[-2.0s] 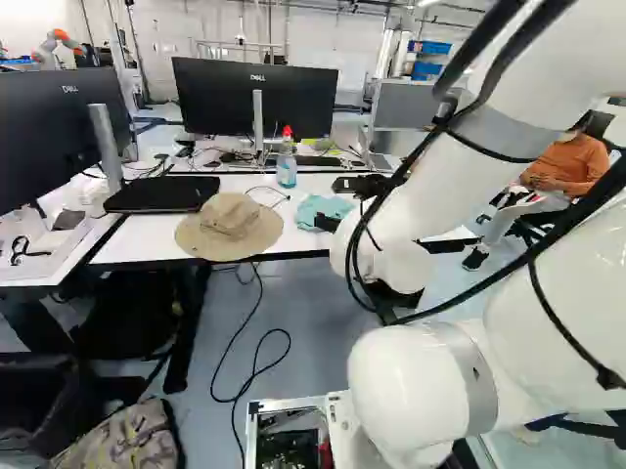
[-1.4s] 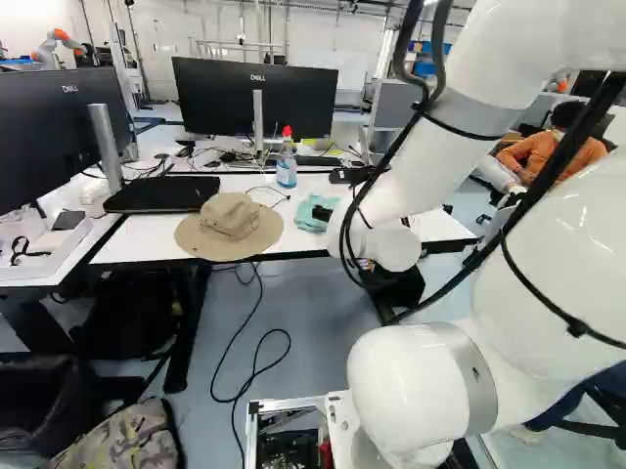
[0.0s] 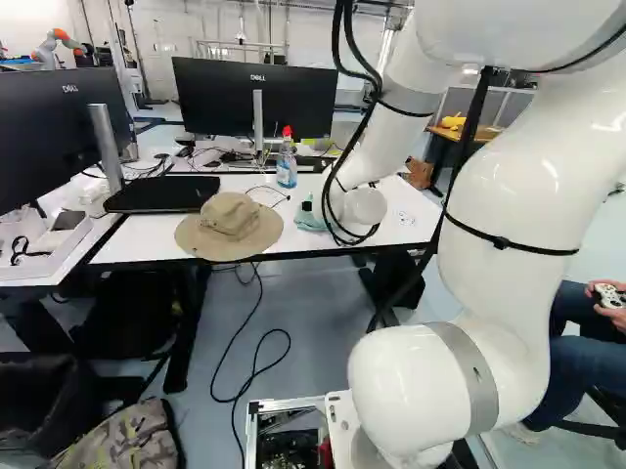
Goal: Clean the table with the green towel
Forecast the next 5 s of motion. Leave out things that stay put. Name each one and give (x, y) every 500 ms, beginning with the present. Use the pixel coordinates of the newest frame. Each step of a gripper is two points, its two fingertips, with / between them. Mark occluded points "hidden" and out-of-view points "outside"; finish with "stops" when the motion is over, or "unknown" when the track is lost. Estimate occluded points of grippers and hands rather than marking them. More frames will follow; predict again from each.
green towel: (324, 212) (324, 212) (324, 212) (324, 211) (324, 210) (324, 208) (326, 206) (332, 200) (338, 193) (343, 192) (344, 189)
robot's right gripper: (309, 206)/(344, 205) (308, 211)/(344, 210) (309, 211)/(344, 210) (309, 211)/(344, 210) (319, 211)/(332, 211) (322, 210)/(329, 210) (323, 202)/(330, 201) (328, 192)/(335, 192) (335, 185)/(341, 185) (342, 183)/(348, 184) (341, 179)/(347, 179)

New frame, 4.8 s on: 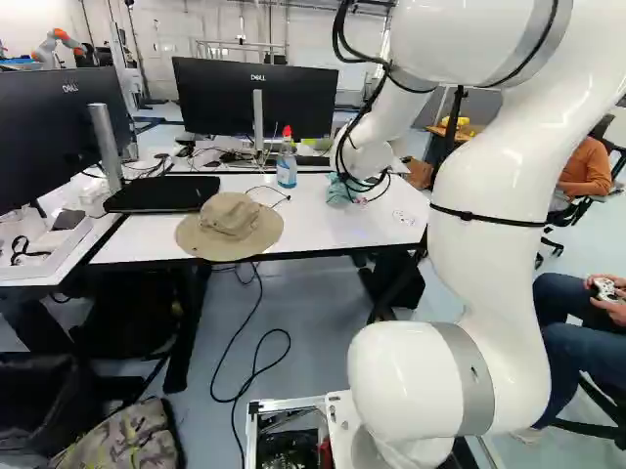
green towel: (345, 191) (341, 188) (338, 184) (335, 185) (334, 186) (334, 187) (334, 186) (333, 183) (326, 182) (319, 185) (321, 188)
robot's right gripper: (342, 181)/(348, 181) (339, 178)/(345, 178) (336, 177)/(341, 178) (333, 181)/(338, 181) (333, 186)/(338, 186) (333, 187)/(338, 187) (332, 187)/(338, 187) (333, 183)/(338, 183) (324, 182)/(328, 182) (317, 185)/(322, 185) (319, 190)/(324, 190)

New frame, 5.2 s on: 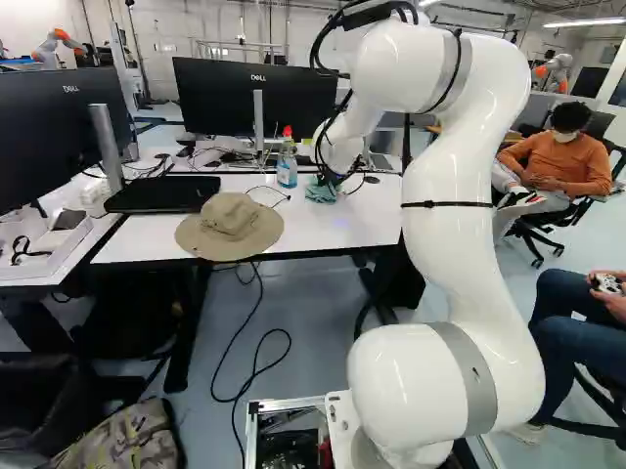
green towel: (322, 190) (333, 190) (339, 186) (340, 182) (333, 181) (322, 181) (315, 185) (319, 188) (324, 189) stops
robot's right gripper: (322, 191)/(328, 191) (334, 191)/(339, 191) (341, 187)/(346, 188) (340, 183)/(345, 183) (330, 181)/(335, 181) (320, 181)/(325, 181) (313, 185)/(319, 185) (320, 189)/(326, 189) (327, 189)/(332, 189) (327, 186)/(333, 186) (323, 191)/(329, 191)

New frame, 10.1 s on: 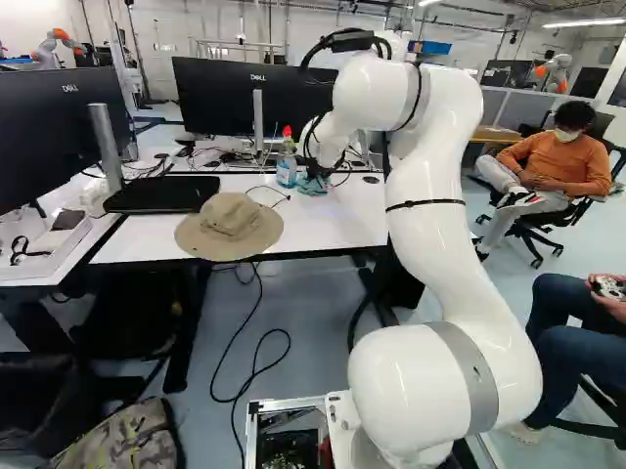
green towel: (312, 183) (315, 187) (323, 186) (325, 183) (323, 186) (320, 188) (322, 189) (329, 189) (328, 191) (326, 194) (325, 195)
robot's right gripper: (312, 183)/(317, 183) (314, 187)/(320, 187) (324, 187)/(330, 187) (323, 183)/(328, 183) (313, 184)/(318, 184) (314, 189)/(319, 189) (324, 190)/(329, 190) (330, 189)/(335, 189) (329, 186)/(335, 186) (323, 192)/(329, 192) (322, 193)/(328, 193)

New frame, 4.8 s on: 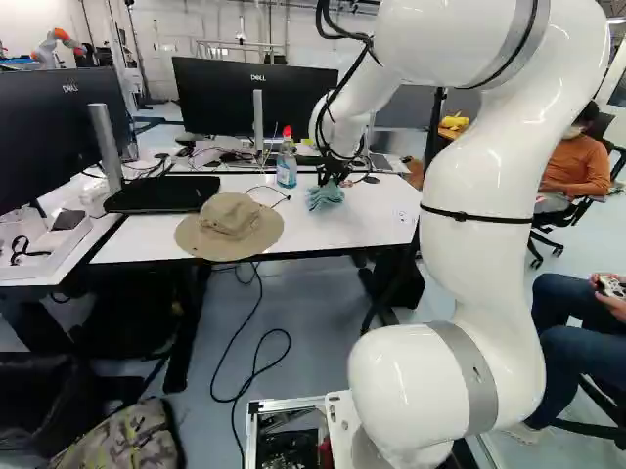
green towel: (325, 195) (326, 195) (337, 194) (349, 193) (361, 195) (374, 195) (386, 198) (391, 203) (390, 204) stops
robot's right gripper: (322, 193)/(328, 193) (323, 193)/(329, 193) (334, 192)/(340, 192) (347, 190)/(353, 190) (360, 189)/(366, 190) (373, 190)/(380, 191) (385, 193)/(391, 194) (390, 196)/(396, 197) (388, 200)/(395, 201) (388, 200)/(395, 201) (387, 207)/(394, 208)

